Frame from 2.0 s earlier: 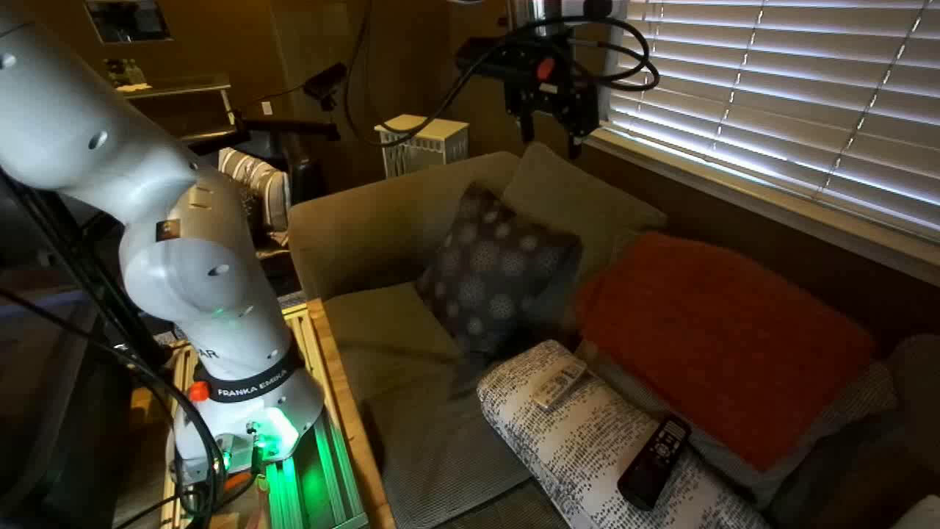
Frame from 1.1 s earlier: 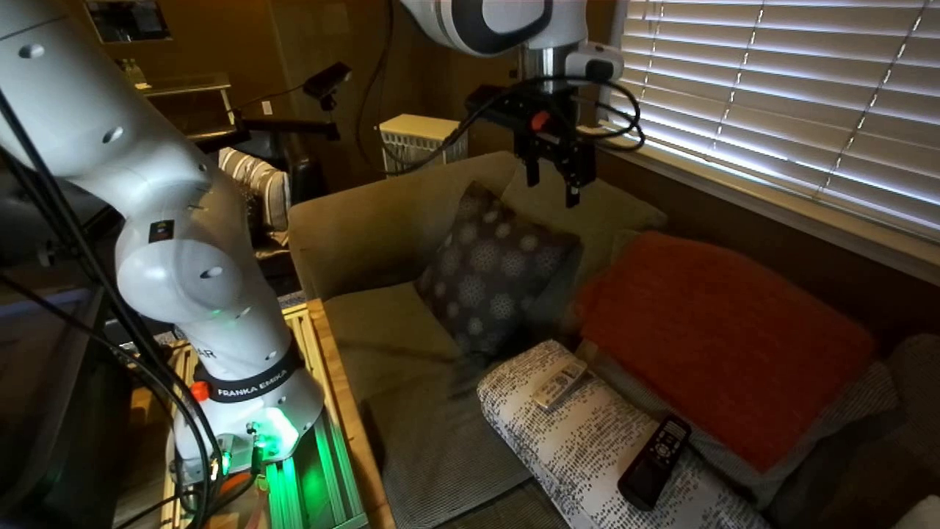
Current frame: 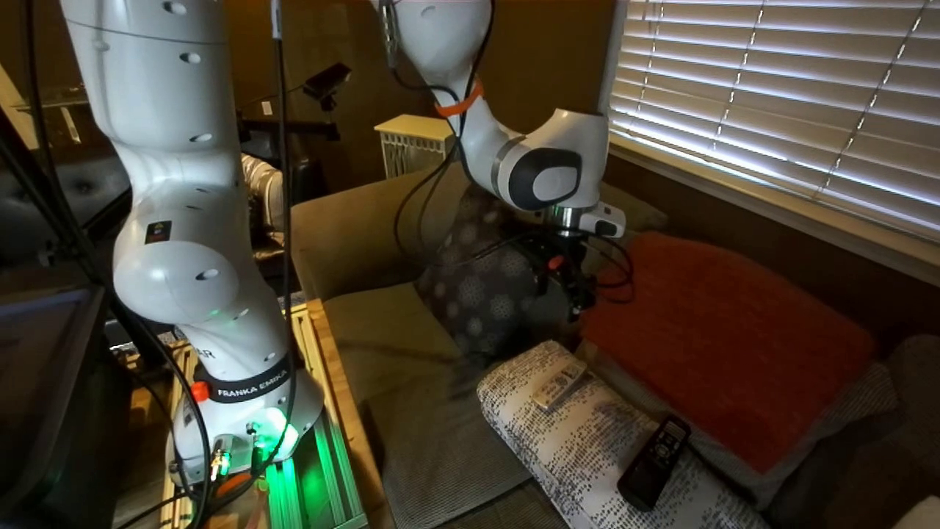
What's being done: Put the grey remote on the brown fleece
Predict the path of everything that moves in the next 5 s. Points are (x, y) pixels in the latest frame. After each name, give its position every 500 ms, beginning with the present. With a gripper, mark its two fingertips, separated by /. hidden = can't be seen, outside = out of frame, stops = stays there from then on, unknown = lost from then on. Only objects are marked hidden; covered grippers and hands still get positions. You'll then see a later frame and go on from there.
gripper: (573, 320)/(544, 296) (572, 322)/(543, 298) (566, 356)/(537, 331) (571, 381)/(540, 357) (578, 391)/(548, 367) (580, 396)/(550, 372) (578, 397)/(549, 374) (577, 395)/(549, 373) (572, 396)/(549, 377) (569, 394)/(553, 381) (569, 388)/(553, 376)

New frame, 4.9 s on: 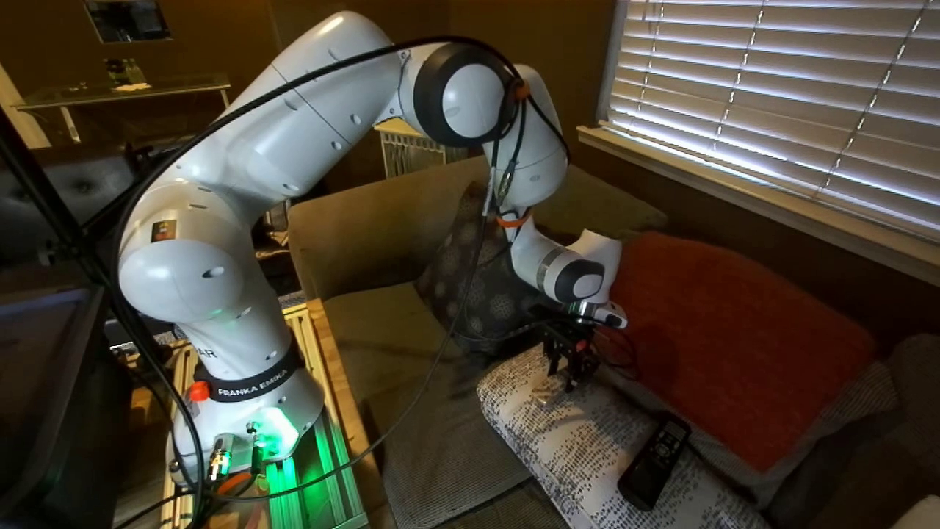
grey remote: (558, 382) (559, 361) (565, 322) (580, 269) (595, 231) (605, 222) (617, 217) (633, 219) (649, 221) (658, 225) (657, 233)
gripper: (569, 390)/(553, 378) (570, 368)/(553, 356) (580, 329)/(561, 319) (597, 266)/(577, 259) (616, 222)/(594, 217) (621, 218)/(599, 212) (640, 206)/(618, 201) (659, 201)/(637, 197) (673, 216)/(651, 211) (677, 226)/(655, 221) (677, 236)/(655, 232)

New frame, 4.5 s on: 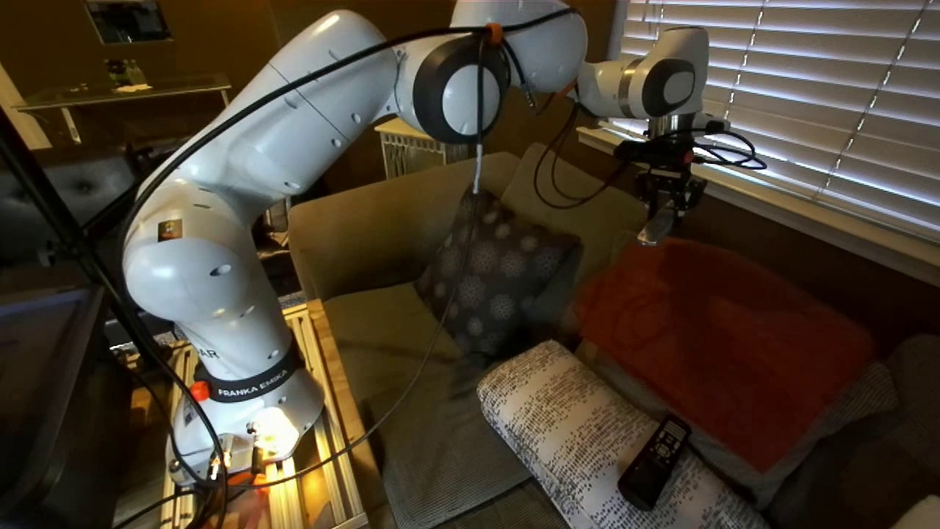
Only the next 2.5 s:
grey remote: (658, 225) (657, 233) (656, 241) stops
gripper: (677, 225)/(655, 220) (677, 236)/(655, 231) (672, 242)/(651, 237) (671, 247)/(650, 242) (678, 246)/(644, 238) (680, 239)/(644, 231)

